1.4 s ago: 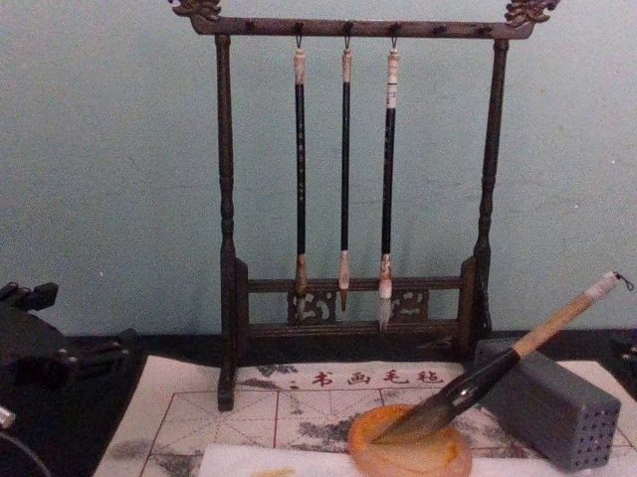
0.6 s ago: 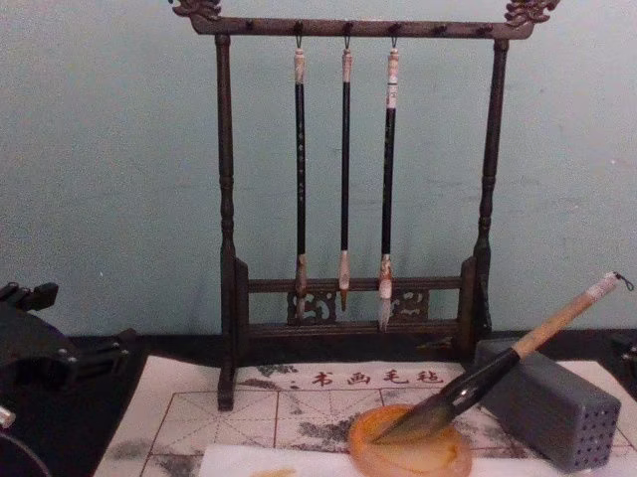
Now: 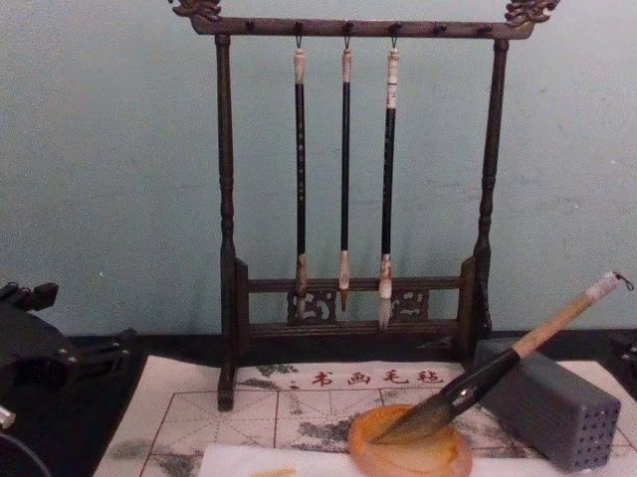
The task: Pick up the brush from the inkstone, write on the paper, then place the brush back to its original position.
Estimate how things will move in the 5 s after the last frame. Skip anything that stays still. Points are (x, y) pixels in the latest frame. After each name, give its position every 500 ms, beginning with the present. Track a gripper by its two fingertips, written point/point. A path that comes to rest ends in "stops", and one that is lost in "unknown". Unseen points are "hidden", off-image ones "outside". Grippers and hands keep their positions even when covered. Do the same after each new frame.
right gripper: (613, 344)/(635, 328) (610, 337)/(635, 331) (606, 329)/(635, 333) (603, 322)/(635, 336) (579, 305)/(619, 341) (555, 297)/(589, 343) (542, 295)/(573, 344) (531, 293)/(561, 345) (521, 291)/(550, 346) (519, 290)/(547, 345) (522, 295)/(547, 339)

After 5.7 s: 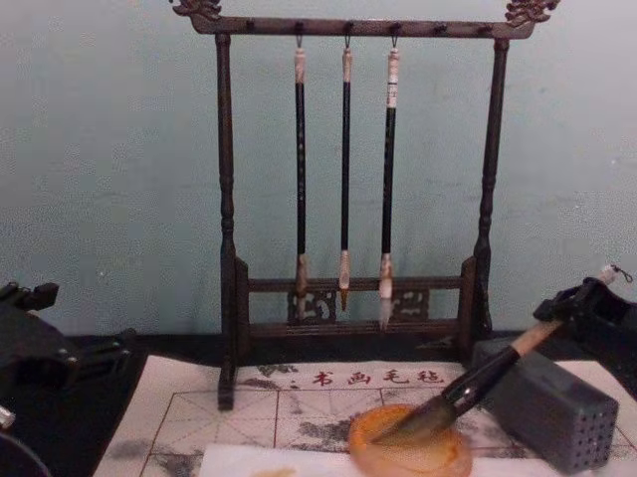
large calligraphy brush with wooden handle: (491, 365) (491, 364) (492, 357) (497, 334) (507, 319) (516, 319) (537, 317) (578, 326) (621, 352) (635, 368) (635, 372)
right gripper: (536, 313)/(549, 319) (536, 312)/(549, 318) (536, 302)/(549, 308) (532, 267)/(547, 273) (533, 243)/(548, 249) (538, 244)/(553, 250) (559, 241)/(575, 247) (602, 244)/(616, 251) outside outside outside

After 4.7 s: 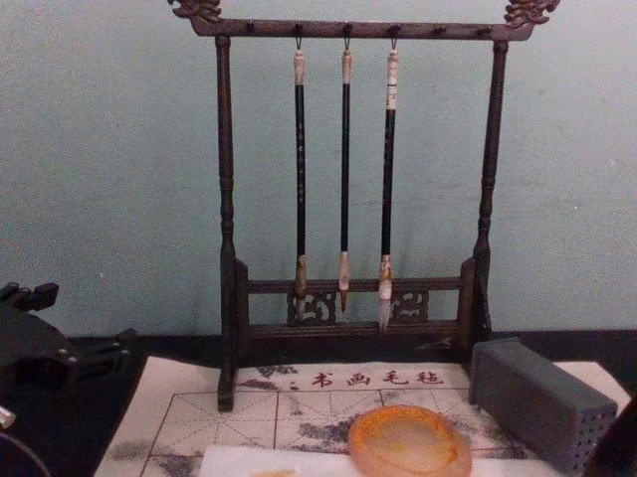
large calligraphy brush with wooden handle: (635, 370) (635, 374) (635, 382) (635, 385) hidden hidden hidden hidden (635, 282) (582, 275) (534, 294)
right gripper: outside outside outside outside outside outside outside outside outside (615, 198)/(629, 208) (581, 225)/(596, 235)

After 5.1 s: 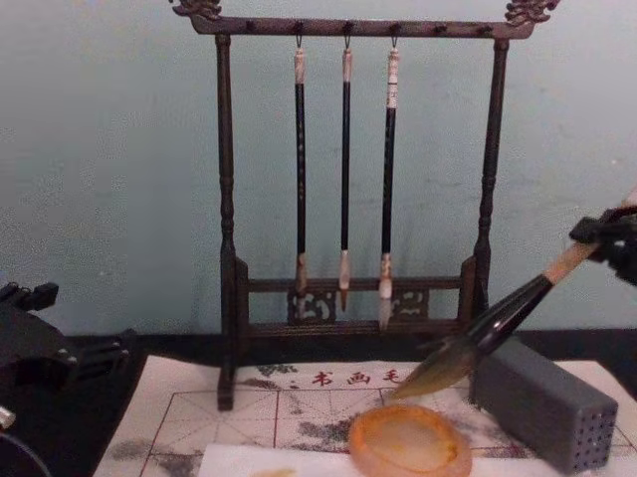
large calligraphy brush with wooden handle: (525, 298) (509, 333) (499, 352) (495, 361) (495, 366) stops
right gripper: (572, 232)/(587, 241) (558, 273)/(572, 283) (548, 298)/(562, 307) (543, 308)/(557, 315) (541, 314)/(555, 320) (540, 316)/(554, 322) (536, 310)/(552, 331) (527, 294)/(549, 348) (529, 292)/(550, 349) (542, 301)/(554, 351) (601, 356)/(573, 354)

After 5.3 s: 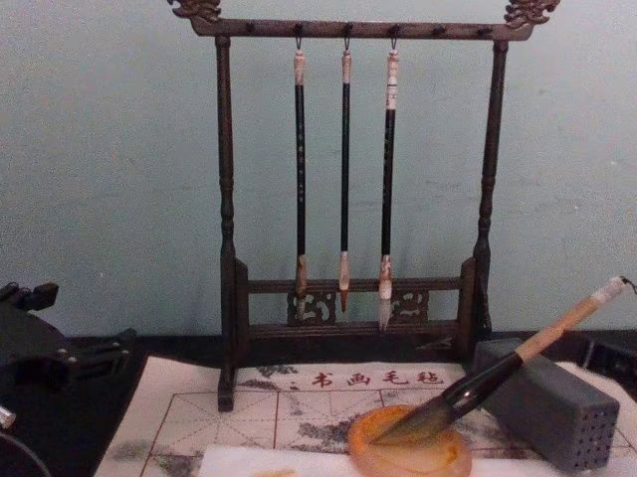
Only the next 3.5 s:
right gripper: (635, 390)/(584, 356) (557, 433)/(612, 388) (533, 433)/(613, 389) stops

